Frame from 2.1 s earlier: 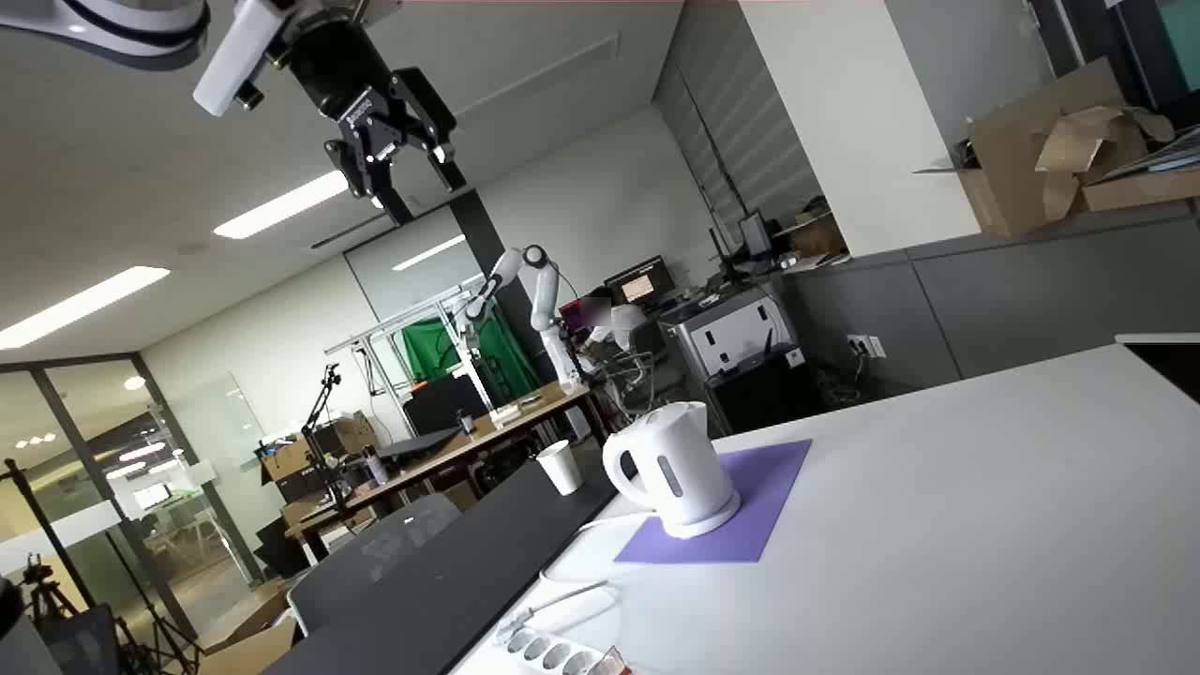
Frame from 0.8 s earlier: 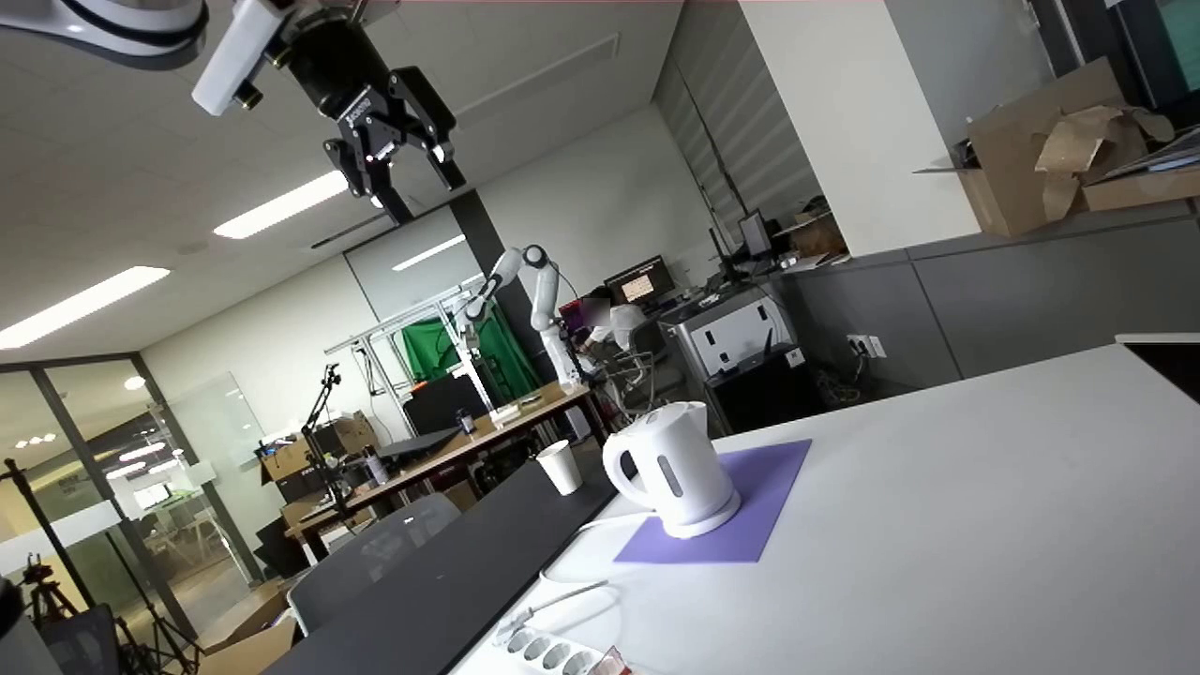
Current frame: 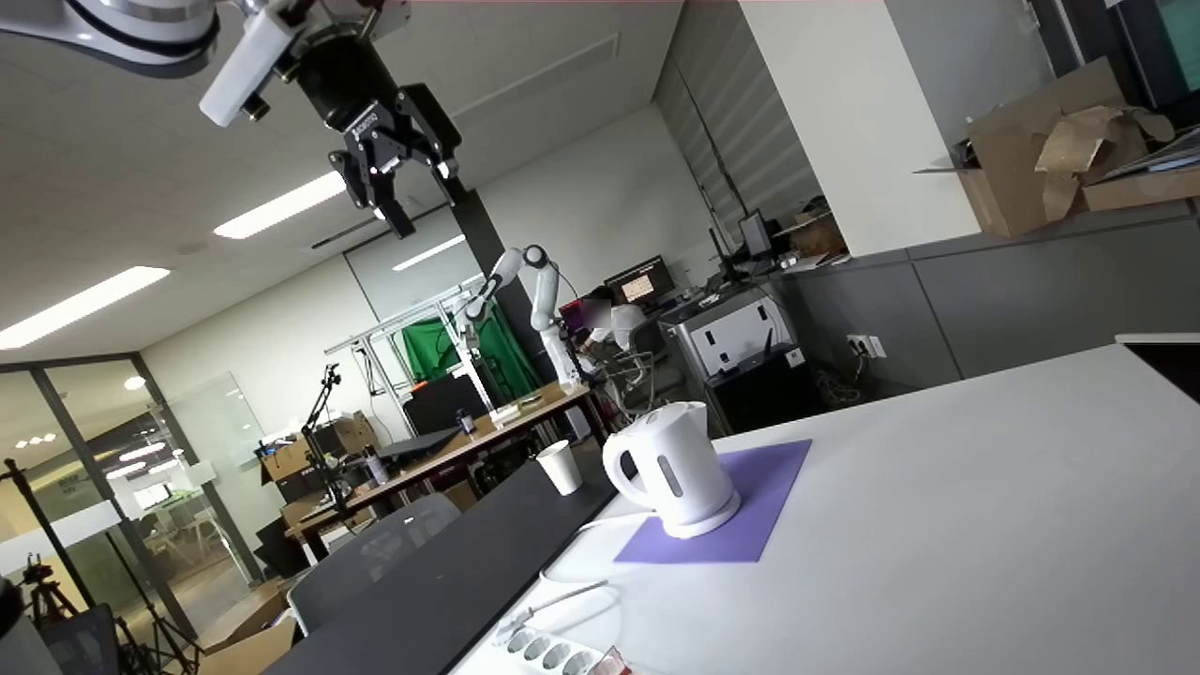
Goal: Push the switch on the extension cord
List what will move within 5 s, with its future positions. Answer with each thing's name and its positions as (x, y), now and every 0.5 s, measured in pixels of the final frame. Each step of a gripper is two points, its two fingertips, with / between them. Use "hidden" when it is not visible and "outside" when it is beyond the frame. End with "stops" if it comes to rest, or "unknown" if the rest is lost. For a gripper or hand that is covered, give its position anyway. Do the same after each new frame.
gripper: (462, 203)/(412, 233) (483, 278)/(453, 289) (482, 335)/(480, 335) (488, 374)/(488, 374) (491, 387)/(490, 387) (491, 387)/(490, 387) (505, 447)/(505, 447) (537, 517)/(537, 517) (566, 556)/(565, 556) (580, 587)/(579, 587) (581, 585)/(580, 585)

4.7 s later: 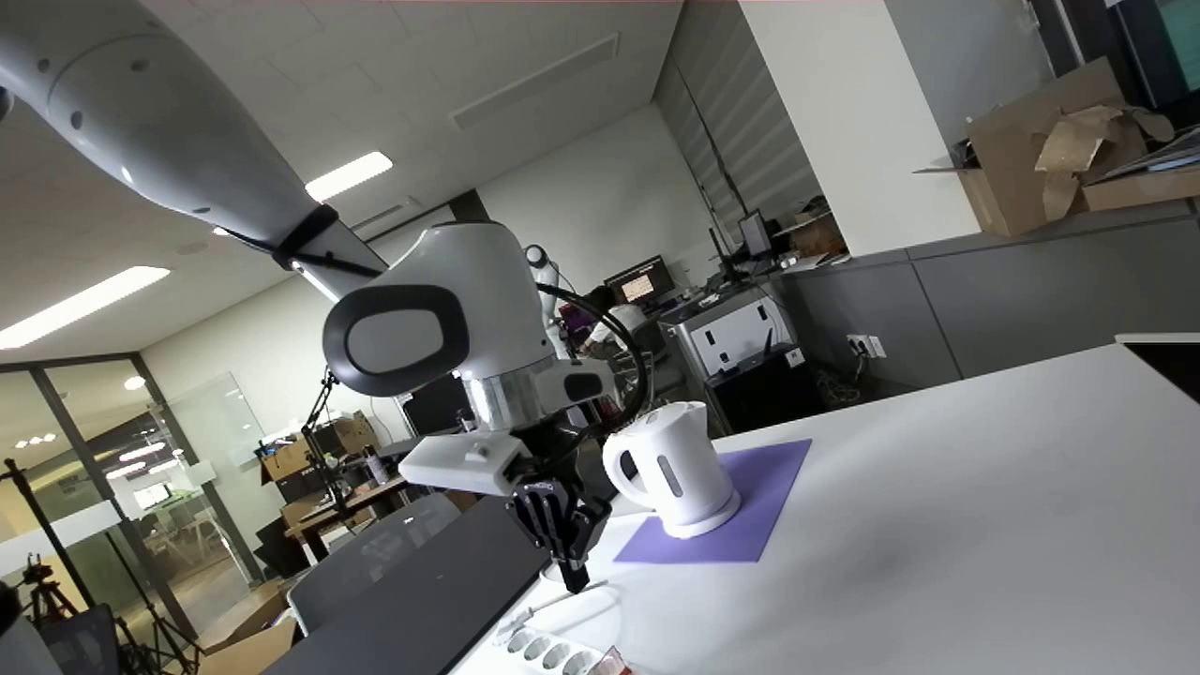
gripper: (581, 585)/(580, 585) (581, 587)/(580, 587) (594, 606)/(594, 606) (606, 648)/(605, 648) outside outside outside outside outside outside (596, 620)/(596, 620)

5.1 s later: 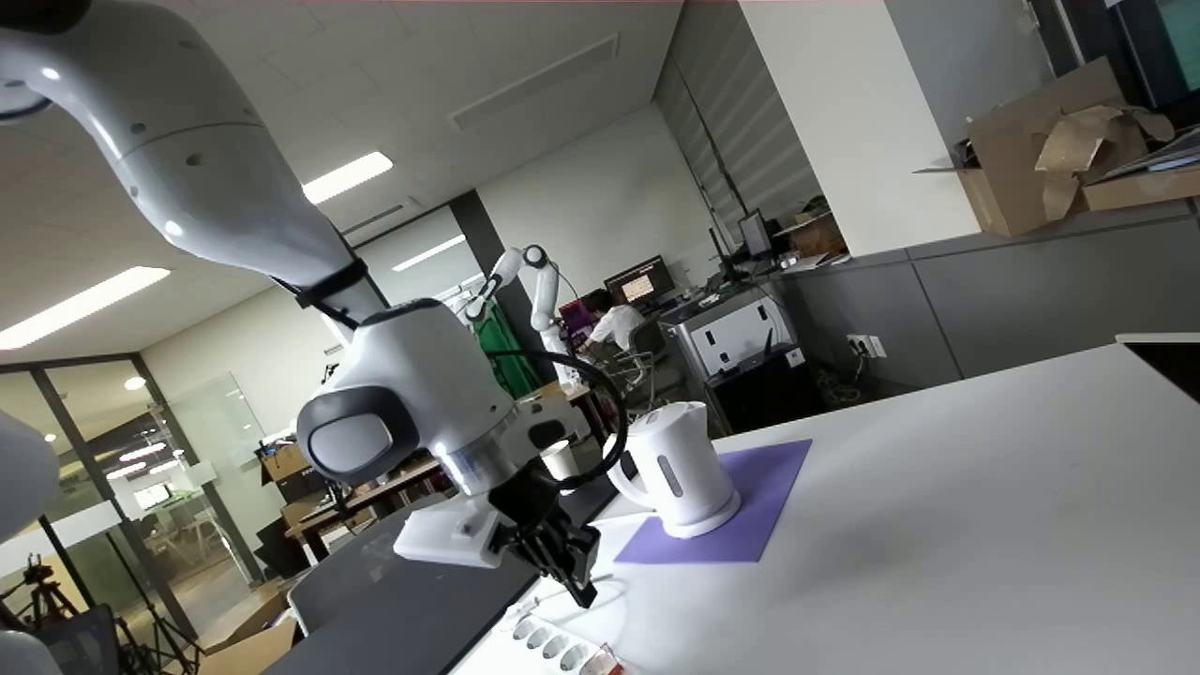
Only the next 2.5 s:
gripper: (590, 602)/(589, 601) (623, 588)/(590, 587) (651, 593)/(586, 593) (638, 592)/(566, 594) (607, 541)/(538, 550) (586, 518)/(518, 528)

